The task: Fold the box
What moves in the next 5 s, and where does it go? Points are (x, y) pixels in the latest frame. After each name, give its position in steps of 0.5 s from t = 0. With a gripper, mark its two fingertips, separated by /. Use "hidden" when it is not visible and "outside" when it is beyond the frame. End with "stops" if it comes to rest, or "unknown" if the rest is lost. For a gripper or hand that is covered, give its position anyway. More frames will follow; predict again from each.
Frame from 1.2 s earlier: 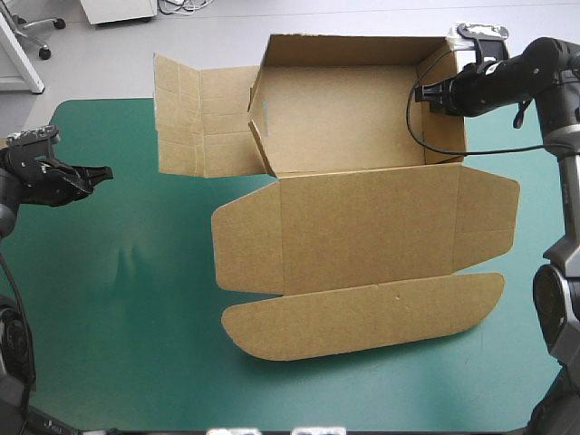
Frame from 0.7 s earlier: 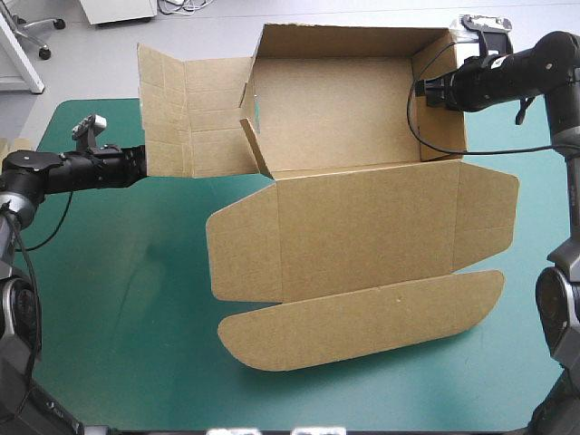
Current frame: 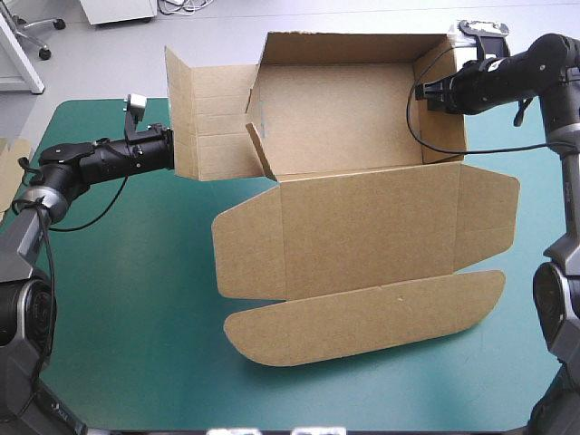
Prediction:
brown cardboard box: (348, 197) (358, 197) (359, 194) (356, 186) (352, 179) (340, 185) (334, 198) (326, 212) (324, 229) (310, 238) (304, 243)
left gripper: (208, 136)/(209, 140) (236, 101)/(237, 105) (248, 92)/(249, 96) (259, 94)/(259, 99) (269, 96)/(269, 102) (269, 94)/(269, 100) (263, 114)/(262, 120) (260, 127)/(259, 133) (243, 148)/(248, 148) (232, 152)/(238, 152) (229, 157)/(236, 157)
right gripper: (430, 107)/(437, 107) (430, 107)/(437, 107) (431, 104)/(438, 104) (431, 101)/(439, 101) (431, 99)/(438, 99) (417, 107)/(424, 108) (407, 116)/(415, 117) (397, 126)/(404, 125) (391, 140)/(399, 139) (378, 151)/(385, 150) (373, 160)/(380, 159)

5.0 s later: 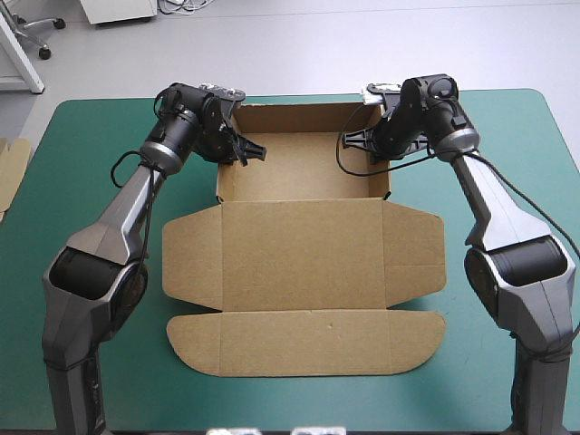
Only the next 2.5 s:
brown cardboard box: (304, 244) (307, 255) (304, 257) stops
left gripper: (229, 158)/(236, 158) (232, 173)/(238, 173) (231, 178)/(237, 178) (230, 179)/(238, 180) (227, 181)/(240, 183) (226, 173)/(243, 176)
right gripper: (372, 160)/(380, 160) (372, 173)/(379, 172) (371, 177)/(378, 176) (369, 178)/(378, 177) (366, 177)/(382, 175) (365, 169)/(391, 168)

